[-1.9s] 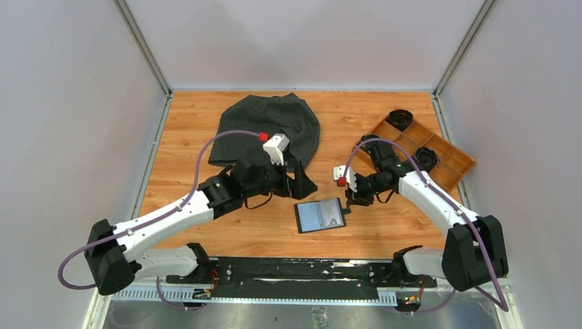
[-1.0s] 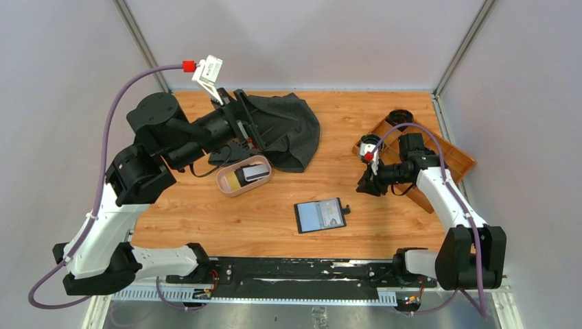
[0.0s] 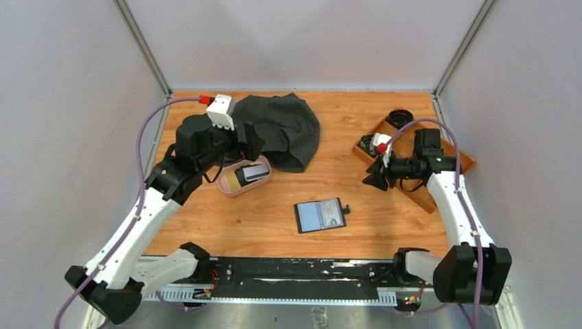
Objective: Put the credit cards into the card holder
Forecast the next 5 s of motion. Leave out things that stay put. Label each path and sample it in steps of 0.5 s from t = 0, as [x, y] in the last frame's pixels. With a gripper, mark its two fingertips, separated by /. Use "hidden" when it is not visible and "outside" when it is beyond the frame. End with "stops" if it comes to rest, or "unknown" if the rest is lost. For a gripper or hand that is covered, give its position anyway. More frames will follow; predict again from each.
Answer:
robot's left gripper: [238, 134]/[264, 140] [211, 140]/[238, 140] [203, 141]/[231, 142] [195, 143]/[224, 142] [198, 145]/[227, 144] [237, 168]/[254, 163] [235, 173]/[251, 167] [241, 175]/[254, 170] [249, 172]/[259, 167] [258, 166]/[266, 162] [264, 170]/[264, 170]
robot's right gripper: [363, 181]/[366, 172] [349, 164]/[353, 145] [316, 157]/[318, 139] [284, 166]/[287, 152] [266, 183]/[270, 170] [311, 187]/[312, 174] [315, 185]/[315, 173] stops

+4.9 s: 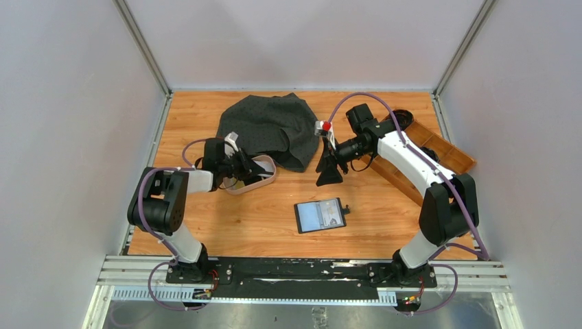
black credit card: [253, 175] [253, 175] [253, 175] [253, 175] [253, 175] [251, 173] [246, 169] [240, 166] [236, 164] [286, 196] [308, 211]
robot's left gripper: [263, 171]/[264, 170] [262, 166]/[262, 166] [258, 168]/[261, 166] [258, 171]/[263, 167] [258, 165]/[262, 162] [254, 164]/[257, 161] [249, 165]/[250, 164] [239, 164]/[239, 164] [237, 163]/[237, 163] [287, 196]/[287, 196] [307, 211]/[307, 211]
robot's right gripper: [316, 184]/[316, 172] [318, 184]/[317, 172] [318, 184]/[318, 172] [318, 185]/[318, 173] [319, 186]/[318, 175] [319, 187]/[318, 175] [319, 188]/[318, 177] [319, 188]/[318, 177] [322, 189]/[320, 176] [331, 209]/[324, 185] [323, 218]/[316, 199]

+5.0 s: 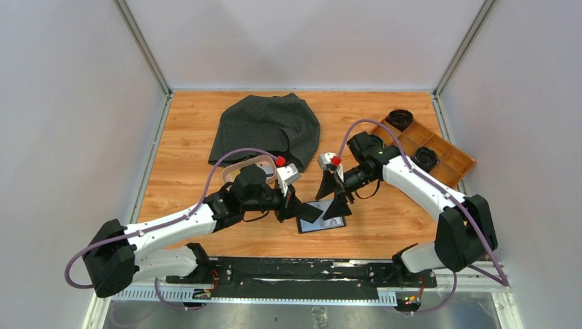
black credit card: [309, 213] [312, 214] [313, 215] [320, 214] [323, 213] [325, 213] [327, 214] [327, 214] [327, 214] [324, 214] [322, 214]
robot's left gripper: [307, 211]/[307, 211] [310, 211]/[310, 211] [303, 200]/[310, 211] [277, 196]/[293, 211] [281, 206]/[292, 214] [295, 211]/[300, 213] [306, 217]/[309, 217] [305, 218]/[306, 219] stops
robot's right gripper: [323, 218]/[316, 200] [315, 215]/[314, 213] [315, 215]/[315, 215] [323, 215]/[323, 215] [326, 212]/[326, 212] [329, 212]/[329, 212] [330, 213]/[330, 213] [330, 213]/[330, 213] [330, 214]/[330, 214] [328, 213]/[328, 213] [324, 212]/[324, 212]

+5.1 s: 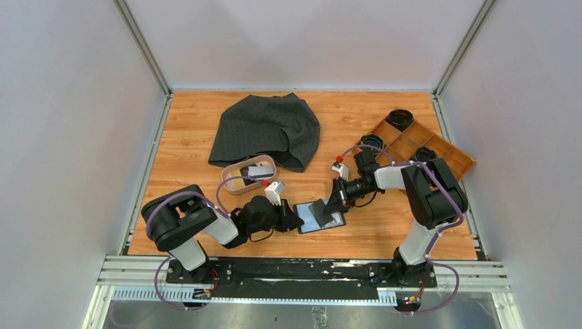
robot's right gripper: [323, 213]/[323, 213] [321, 214]/[321, 214] [317, 216]/[317, 216] [316, 217]/[316, 217] [316, 217]/[316, 217] [316, 215]/[316, 215] [316, 214]/[316, 214] [312, 217]/[312, 217] stops

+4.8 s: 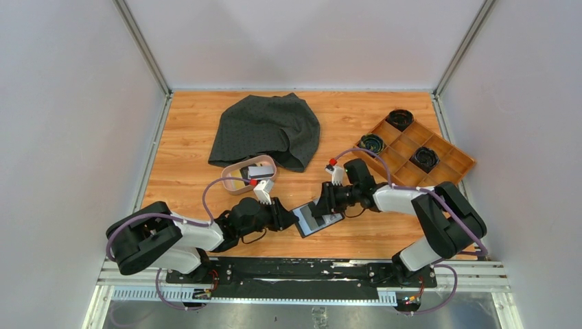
robot's left gripper: [296, 217]/[299, 217] [295, 218]/[298, 218] [290, 217]/[294, 218] [283, 215]/[289, 216] [280, 215]/[286, 216] [252, 186]/[274, 191] [262, 214]/[279, 213] [270, 224]/[288, 219] [278, 225]/[295, 220] [286, 224]/[301, 219] [285, 224]/[300, 219]
robot's right gripper: [312, 214]/[316, 213] [308, 220]/[313, 217] [304, 225]/[309, 219] [305, 225]/[310, 213] [328, 201]/[329, 184] [329, 192]/[329, 172] [331, 199]/[332, 183] [332, 204]/[334, 193] [329, 210]/[333, 200] [329, 209]/[333, 199] [326, 206]/[327, 192]

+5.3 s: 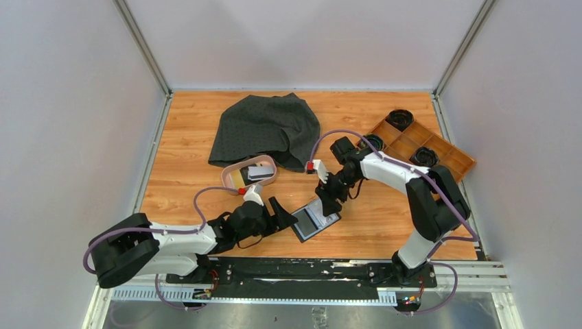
black card holder: [314, 218] [314, 218] [316, 218] [317, 218] [319, 217] [322, 216] [325, 214] stops
robot's left gripper: [283, 225]/[297, 219] [287, 225]/[298, 218] [292, 225]/[302, 218] [297, 223]/[304, 218] [305, 221]/[309, 217] [310, 219]/[314, 216] [316, 215]/[320, 212] [321, 211]/[326, 208] [319, 208]/[325, 206] [317, 202]/[324, 202] [311, 191]/[320, 193]
robot's right gripper: [324, 215]/[326, 204] [325, 211]/[330, 201] [325, 210]/[329, 201] [324, 210]/[329, 201] [324, 210]/[329, 201] [325, 210]/[329, 202] [328, 201]/[332, 193] [333, 195]/[338, 186] [337, 190]/[341, 179] [340, 215]/[337, 201] [336, 211]/[336, 208]

